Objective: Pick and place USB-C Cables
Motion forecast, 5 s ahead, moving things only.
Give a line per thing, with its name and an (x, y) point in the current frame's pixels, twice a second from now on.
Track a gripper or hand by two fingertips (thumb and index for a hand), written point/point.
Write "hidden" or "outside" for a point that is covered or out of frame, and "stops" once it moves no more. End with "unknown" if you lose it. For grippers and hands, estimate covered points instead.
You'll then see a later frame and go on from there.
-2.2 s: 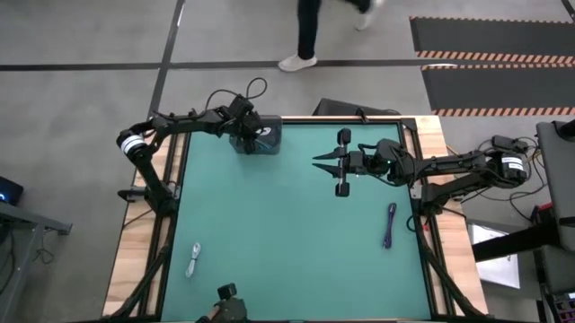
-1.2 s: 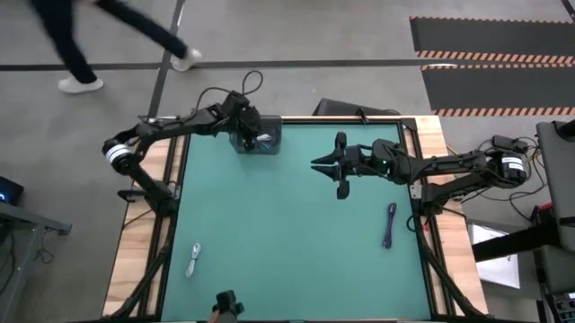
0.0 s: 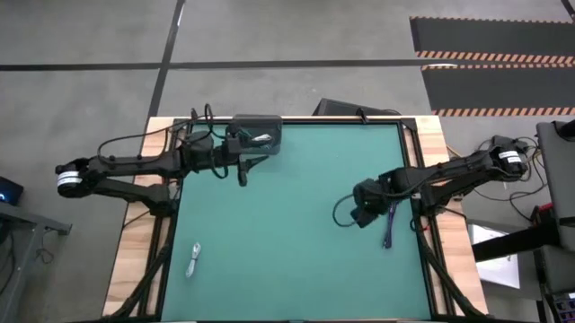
purple coiled cable: (389, 225) (389, 225) (389, 225) (389, 225) (388, 227) (386, 224) (371, 212) (347, 198) (325, 186) (310, 185) (305, 180)
robot's left gripper: (265, 142)/(267, 153) (266, 143)/(268, 154) (266, 143)/(268, 154) (266, 143)/(268, 154) (266, 143)/(268, 154) (266, 143)/(268, 154) (266, 143)/(268, 154) (267, 145)/(269, 156) (269, 151)/(270, 163) (274, 162)/(275, 173) (287, 170)/(287, 181)
robot's right gripper: (367, 217)/(369, 216) (387, 225)/(389, 224) (389, 224)/(396, 222) (386, 226)/(393, 224) (386, 224)/(389, 223) (386, 223)/(387, 223) (370, 212)/(371, 211) (343, 199)/(343, 199) (323, 184)/(323, 184) (305, 186)/(305, 185) (302, 179)/(302, 179)

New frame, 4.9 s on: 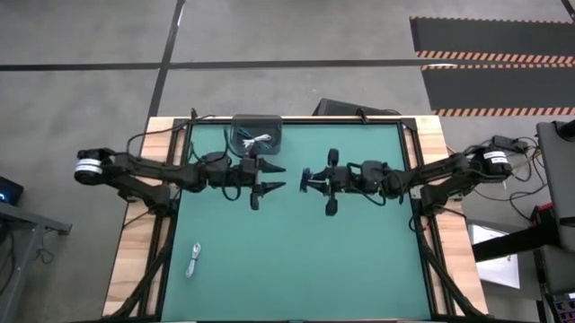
purple coiled cable: (305, 180) (305, 179) (305, 179) (305, 179) (305, 180) (306, 181) (303, 180) (296, 177) (287, 169) (277, 161) (260, 154)
robot's left gripper: (284, 169)/(284, 180) (295, 171)/(295, 182) (305, 175)/(305, 186) (307, 178)/(307, 188) (307, 182)/(307, 184) (307, 183)/(307, 185) (306, 185)/(306, 186) (297, 179)/(297, 180) (284, 169)/(285, 171) (270, 162)/(271, 163) (251, 151)/(250, 152)
robot's right gripper: (302, 181)/(302, 180) (302, 178)/(302, 177) (302, 178)/(302, 177) (302, 178)/(302, 177) (302, 178)/(302, 177) (302, 183)/(302, 174) (309, 183)/(309, 172) (319, 183)/(319, 173) (326, 182)/(326, 172) stops

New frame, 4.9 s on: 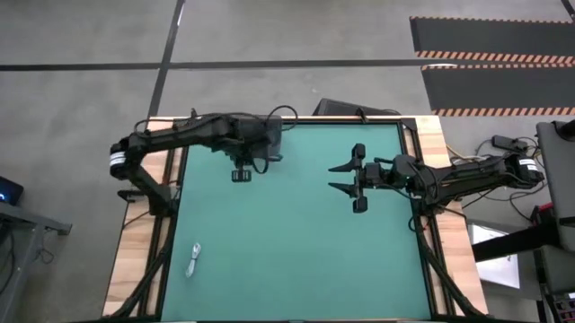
purple coiled cable: (261, 156) (256, 144) (253, 135) stops
hand: outside outside (216, 313)/(219, 321) (219, 306)/(220, 317) (221, 301)/(221, 314) stops
robot's left gripper: (251, 155)/(251, 157) (249, 135)/(249, 136) (251, 122)/(251, 123) (256, 123)/(256, 124) (253, 123)/(253, 124) (254, 122)/(254, 122) (254, 122)/(254, 123) (254, 124)/(254, 125) stops

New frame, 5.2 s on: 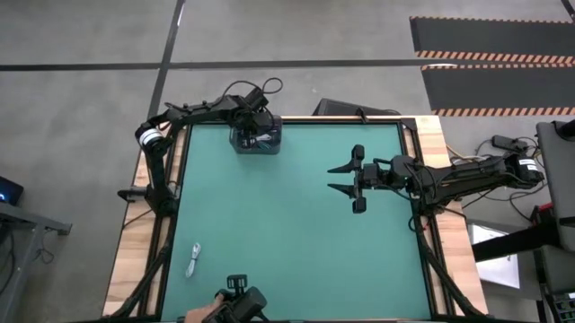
robot's left gripper: (255, 127)/(255, 128) (253, 123)/(254, 127) (260, 117)/(261, 122) (271, 142)/(273, 146) (266, 175)/(268, 180) (245, 214)/(247, 218) (232, 237)/(235, 241) (206, 254)/(210, 257) (195, 258)/(199, 261) stops

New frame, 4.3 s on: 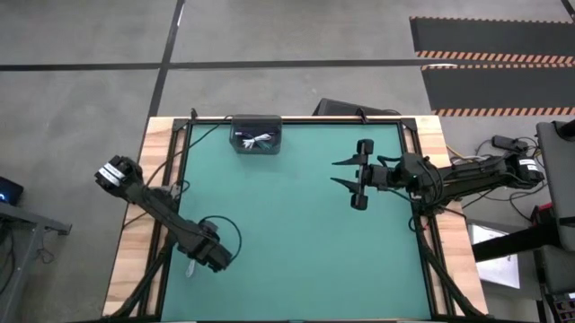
white coiled cable: (193, 259) (193, 259) (193, 259) (192, 259) (198, 255) (214, 244) (232, 227) (249, 207) (261, 178) hidden hidden
robot's left gripper: (193, 255)/(200, 260) (193, 255)/(200, 260) (193, 256)/(200, 261) (195, 258)/(197, 260) (198, 260)/(199, 261) (220, 246)/(220, 246) (243, 233)/(243, 233) (259, 212)/(259, 213) (273, 179)/(273, 180) (278, 149)/(278, 150) (278, 135)/(278, 135)
robot's right gripper: (331, 176)/(332, 165) (331, 177)/(332, 165) (331, 177)/(332, 165) (331, 177)/(332, 165) (331, 177)/(332, 165) (333, 182)/(333, 171) (345, 182)/(346, 170) (355, 182)/(356, 170) stops

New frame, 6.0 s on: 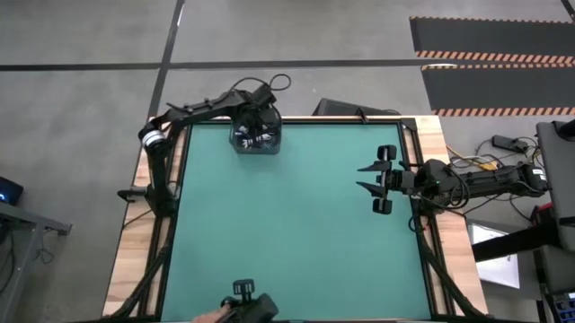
robot's left gripper: (259, 126)/(259, 126) (261, 129)/(261, 129) (261, 129)/(261, 130) (261, 129)/(261, 129) (263, 126)/(263, 129) (265, 125)/(266, 130) (281, 143)/(281, 147) (279, 174)/(278, 179) (255, 183)/(255, 186) (238, 195)/(238, 195) (235, 208)/(235, 208)

